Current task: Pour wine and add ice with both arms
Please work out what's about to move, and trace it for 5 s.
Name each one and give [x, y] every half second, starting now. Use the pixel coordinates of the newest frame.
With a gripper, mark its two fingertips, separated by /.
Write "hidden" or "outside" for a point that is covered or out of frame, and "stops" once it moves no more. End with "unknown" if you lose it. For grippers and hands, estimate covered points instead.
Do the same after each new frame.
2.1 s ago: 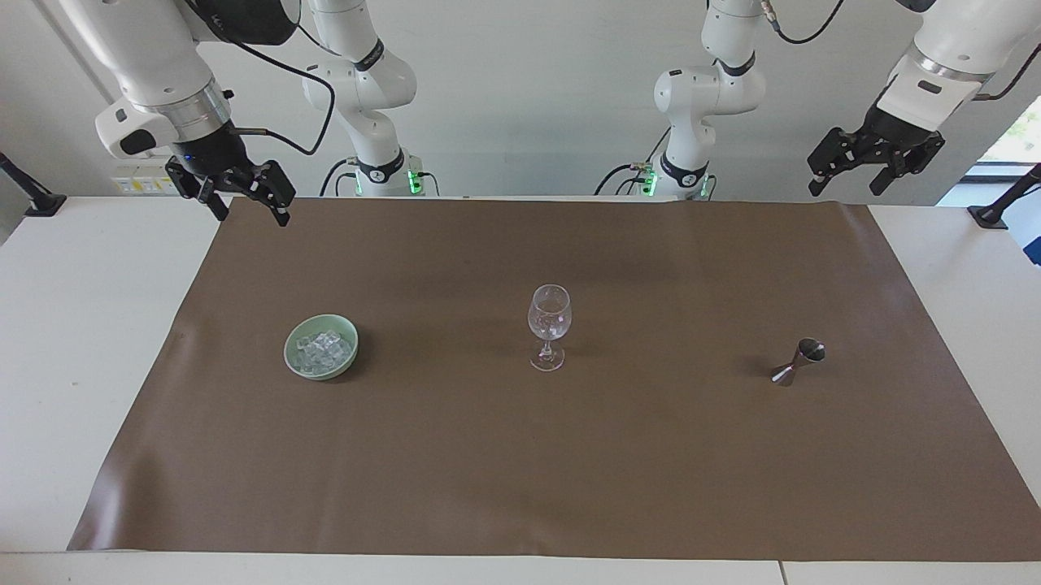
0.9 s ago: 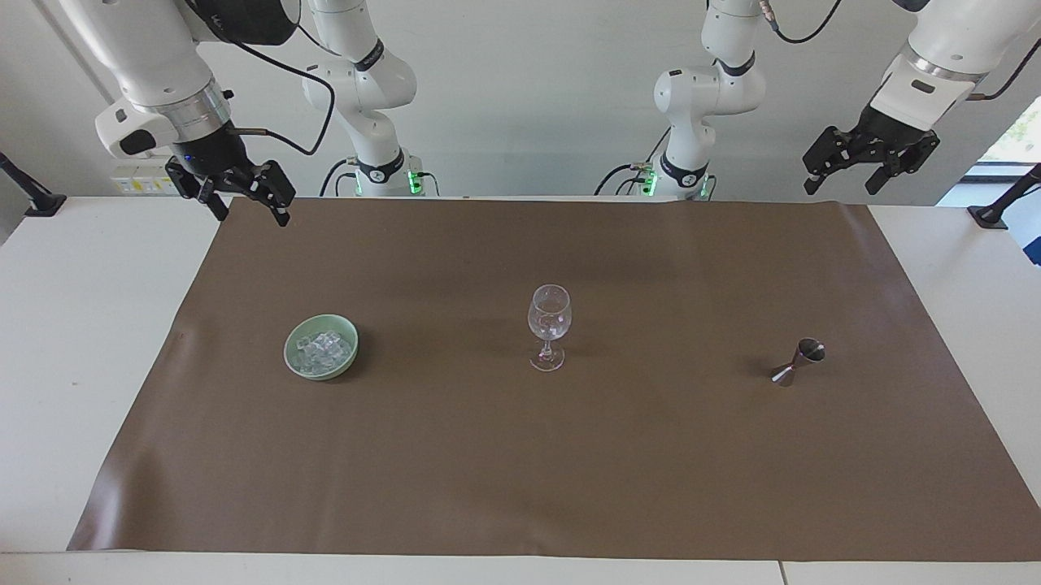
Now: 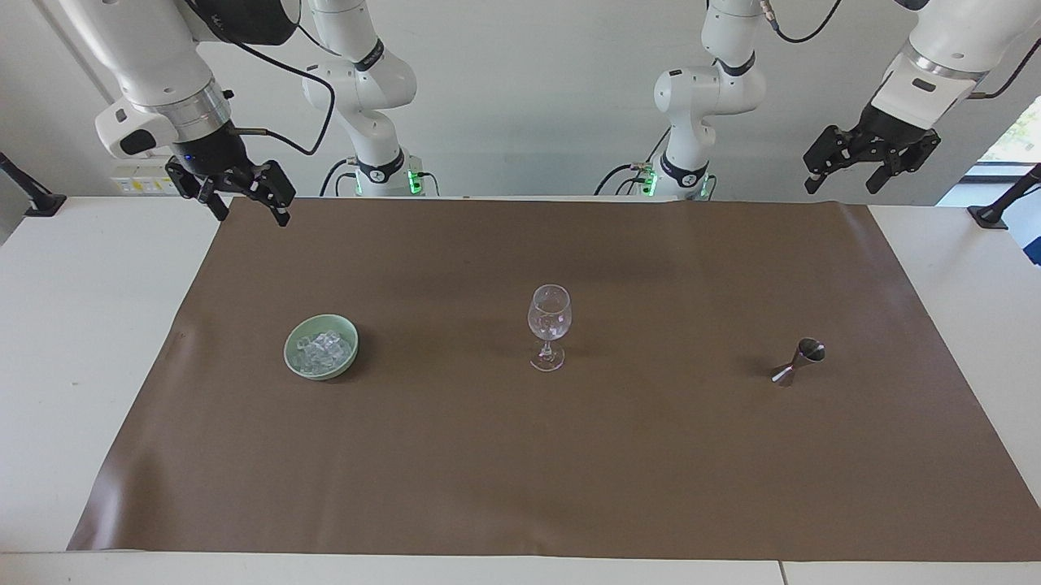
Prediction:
robot's left gripper: [814, 189]/[871, 188] [814, 189]/[871, 188] [819, 189]/[876, 188] [822, 195]/[880, 193] [821, 197]/[879, 196] [818, 239]/[875, 237] [830, 289]/[884, 286] [850, 303]/[900, 298] [843, 305]/[892, 299] [872, 325]/[906, 310] [872, 334]/[897, 313]

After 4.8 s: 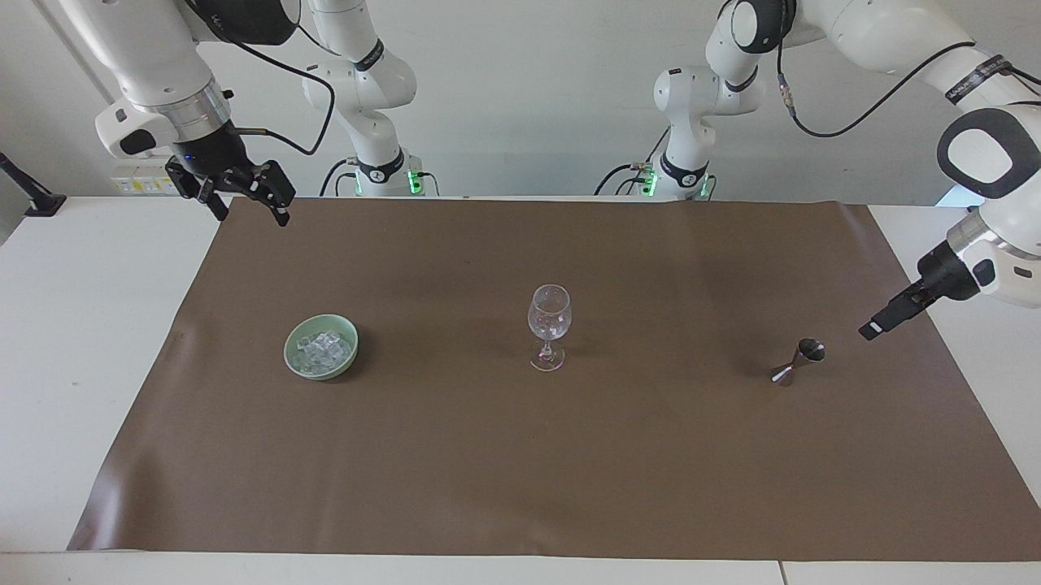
robot's left gripper: [869, 334]/[896, 314] [880, 332]/[895, 307] [875, 343]/[870, 309] [873, 350]/[854, 313] [875, 357]/[847, 319] [876, 364]/[843, 326] [845, 374]/[815, 335] [840, 382]/[808, 344] [820, 387]/[789, 348] [810, 385]/[784, 353] [803, 381]/[786, 359]

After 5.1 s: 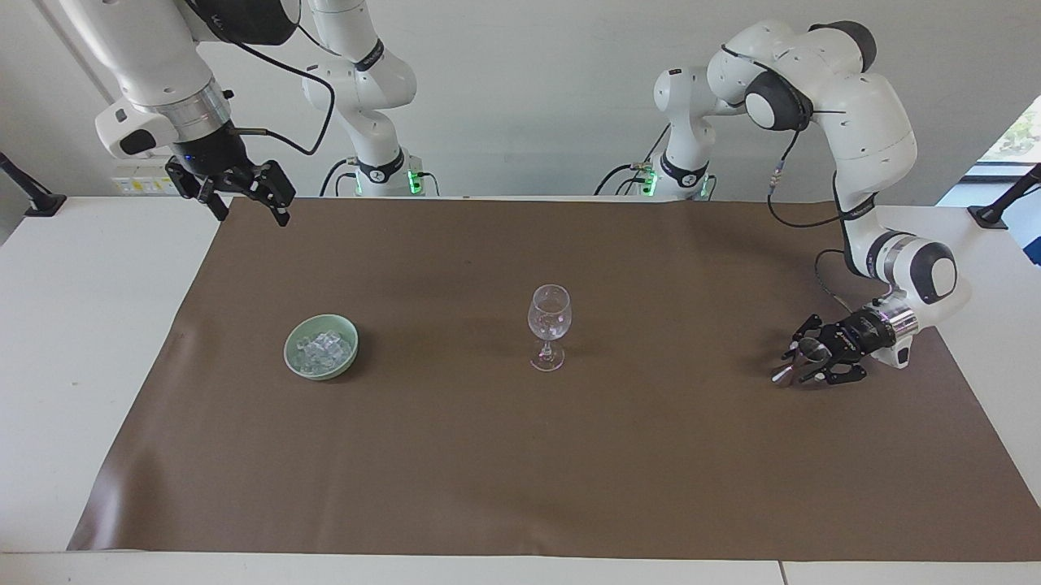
metal jigger: [799, 362] [801, 361] [801, 357] [798, 349] [784, 342] [758, 338] [725, 335] [681, 331] [648, 322] [618, 309] [597, 301]
robot's left gripper: [802, 380]/[786, 359] [797, 374]/[790, 365] [800, 374]/[792, 365] [802, 365]/[795, 357] [783, 353]/[777, 344] [757, 350]/[751, 340] [721, 350]/[715, 339] [678, 347]/[673, 336] [647, 340]/[642, 329] [617, 322]/[614, 311] [595, 315]/[593, 305]

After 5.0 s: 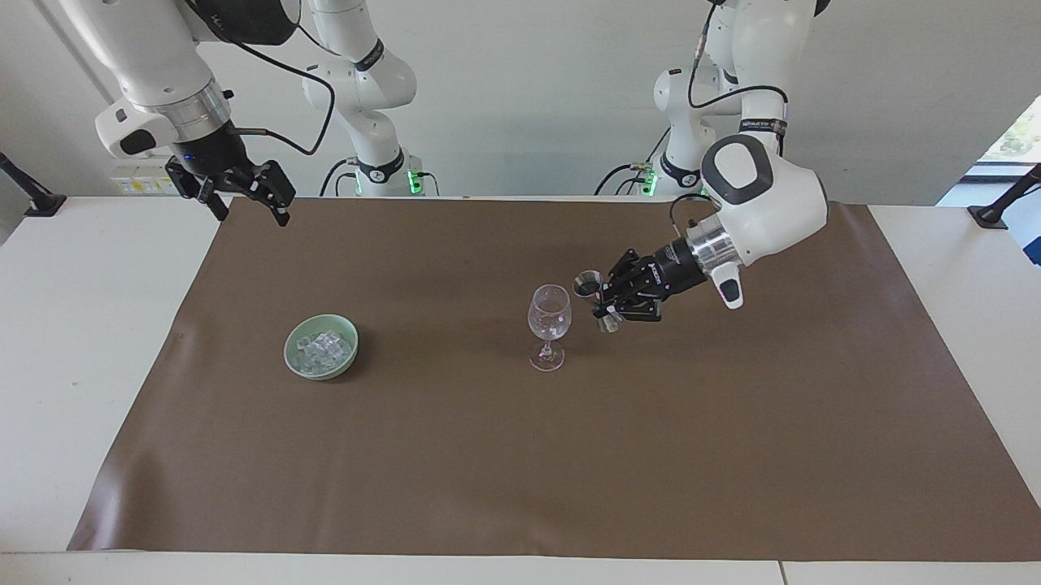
metal jigger: [597, 301] [591, 299] [592, 302] [592, 306] [592, 309] [594, 314] [594, 315] [590, 314] [588, 317] [585, 317] [579, 316]
robot's left gripper: [596, 315]/[594, 306] [590, 313]/[588, 304] [591, 315]/[590, 307] [591, 318]/[591, 311] [589, 321]/[590, 315] [592, 325]/[594, 319] [591, 325]/[594, 320] [587, 325]/[590, 321] [585, 328]/[590, 324] [584, 328]/[590, 326] [574, 324]/[583, 323]

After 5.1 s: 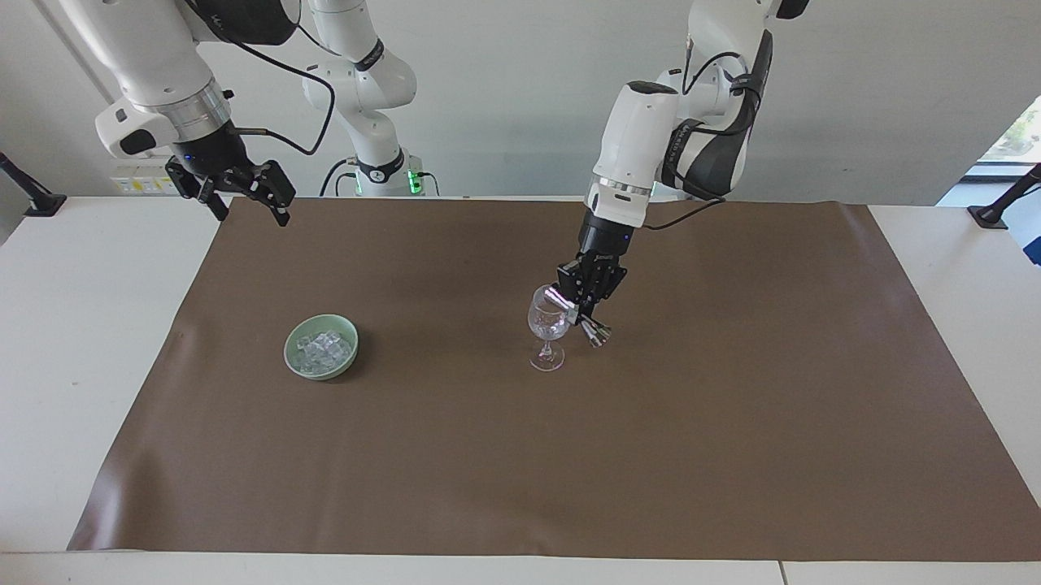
metal jigger: [577, 315] [575, 316] [575, 317] [580, 319] [623, 329] [689, 344] [744, 350] [773, 358] [781, 357] [783, 352] [776, 348]
robot's left gripper: [574, 324]/[582, 322] [571, 322]/[579, 321] [570, 326]/[578, 324] [576, 328]/[582, 325] [622, 341]/[624, 335] [687, 359]/[684, 350] [748, 365]/[742, 355] [772, 376]/[764, 366] [780, 373]/[772, 364] [782, 367]/[774, 358] [775, 363]/[767, 355]
robot's right gripper: [226, 216]/[283, 222] [226, 216]/[283, 222] [226, 216]/[283, 222] [226, 216]/[283, 222] [226, 216]/[283, 222] [226, 216]/[283, 222] [224, 216]/[281, 221] [253, 261]/[309, 262] [278, 283]/[332, 274] [289, 302]/[340, 289] [299, 332]/[347, 316]

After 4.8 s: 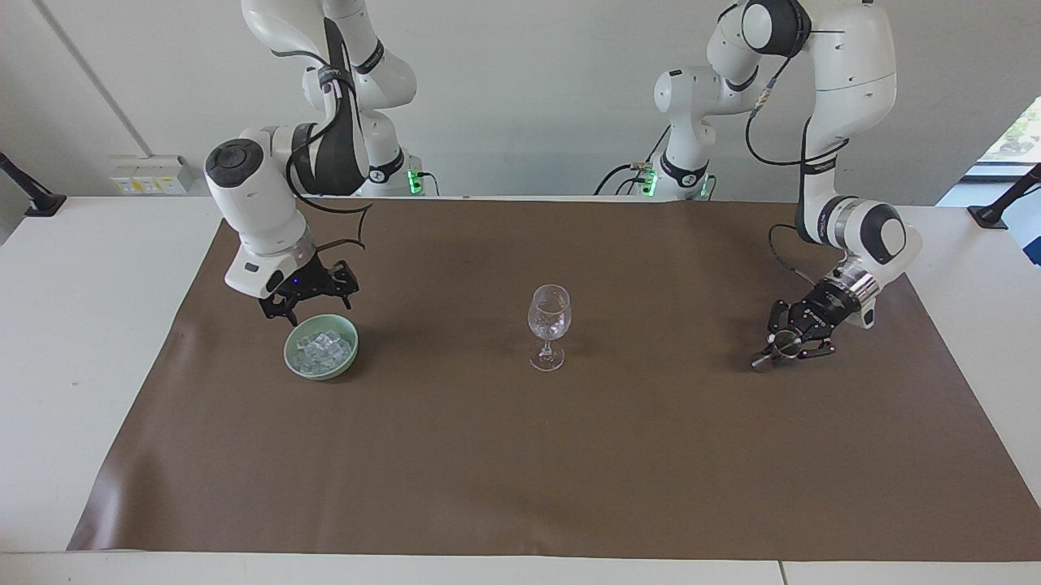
robot's left gripper: [776, 364]/[768, 356] [774, 359]/[765, 351] [803, 364]/[769, 338] [812, 362]/[772, 331] [841, 363]/[803, 331] [875, 358]/[844, 326] [903, 341]/[881, 311] [900, 324]/[888, 298] [896, 298]/[903, 280] [878, 261]/[914, 253] [834, 230]/[891, 229]
robot's right gripper: [297, 321]/[346, 306] [302, 340]/[349, 323] [303, 345]/[345, 330] [308, 344]/[337, 333] [309, 345]/[333, 336] [308, 345]/[332, 337] [308, 346]/[332, 337] [307, 351]/[332, 342] [316, 350]/[336, 344] [319, 350]/[333, 346] [311, 343]/[325, 339]

